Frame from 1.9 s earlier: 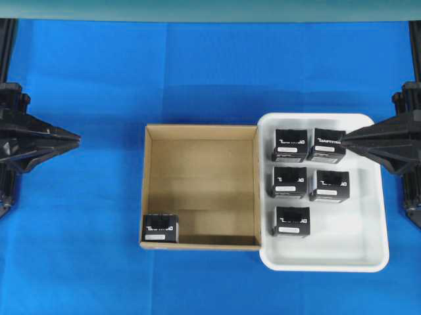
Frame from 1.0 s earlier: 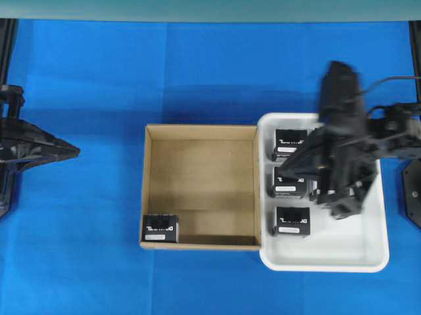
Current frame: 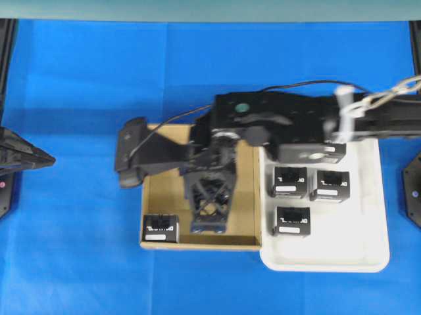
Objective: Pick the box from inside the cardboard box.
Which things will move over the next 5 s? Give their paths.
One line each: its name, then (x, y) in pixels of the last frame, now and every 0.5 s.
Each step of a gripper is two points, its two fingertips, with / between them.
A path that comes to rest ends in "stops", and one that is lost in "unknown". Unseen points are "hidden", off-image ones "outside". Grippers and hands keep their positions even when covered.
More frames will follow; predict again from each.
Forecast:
small black box with white label: (160, 228) (160, 228) (160, 228) (160, 228) (160, 228) (160, 228) (161, 213) (162, 191) (162, 183) stops
robot's right gripper: (199, 199)/(199, 199) (179, 201)/(179, 198) (172, 223)/(171, 177) (158, 230)/(161, 188) (152, 239)/(156, 198) (152, 239)/(157, 199) (152, 217)/(158, 178) (152, 188)/(161, 151) (152, 187)/(160, 150) (140, 179)/(147, 137) (130, 144)/(135, 90)

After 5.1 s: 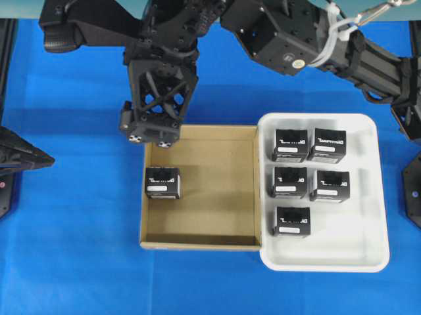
small black box with white label: (162, 183) (162, 183) (162, 183) (162, 183) (162, 183) (163, 183) (164, 180) (172, 165) (213, 153) (278, 143) (341, 133)
robot's right gripper: (130, 143)/(136, 89) (142, 157)/(147, 107) (162, 189)/(162, 145) (162, 200)/(162, 158) (159, 200)/(159, 159) (160, 203)/(161, 164) (162, 203)/(162, 179) (161, 198)/(162, 171) (204, 151)/(204, 119) (254, 139)/(255, 104) (338, 163)/(337, 128)

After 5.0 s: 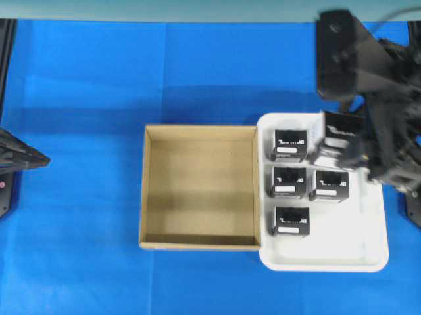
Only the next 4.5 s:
small black box with white label: (341, 133) (346, 181) (347, 221) (336, 224) (331, 226) stops
robot's left gripper: (55, 163)/(55, 163) (55, 163)/(55, 163) (56, 163)/(56, 163) (63, 164)/(63, 164) (66, 165)/(66, 165) (66, 165)/(66, 166) (66, 165)/(66, 165) (66, 165)/(66, 165) (66, 165)/(66, 165) (68, 162)/(68, 162)
robot's right gripper: (337, 163)/(336, 127) (364, 219)/(359, 186) (352, 237)/(347, 208) (339, 241)/(336, 214) (331, 243)/(328, 217) (330, 242)/(328, 216) (329, 249)/(326, 209) (338, 240)/(336, 196) (362, 222)/(358, 175) (362, 214)/(355, 166)

